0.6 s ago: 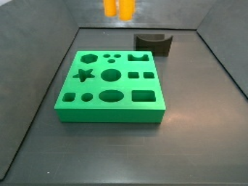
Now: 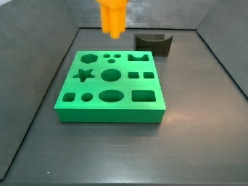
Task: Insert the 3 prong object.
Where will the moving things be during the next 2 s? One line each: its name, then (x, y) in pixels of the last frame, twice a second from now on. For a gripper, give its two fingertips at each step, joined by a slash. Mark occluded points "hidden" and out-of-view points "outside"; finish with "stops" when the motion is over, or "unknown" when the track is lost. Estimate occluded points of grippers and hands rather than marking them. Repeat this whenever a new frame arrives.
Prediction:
orange three-prong object: (113, 10) (116, 21) (115, 28) (112, 37) (110, 38)
robot gripper: (96, 1)/(129, 3) (100, 16)/(130, 21) (100, 24)/(129, 28) (97, 33)/(124, 38) (96, 34)/(122, 39)

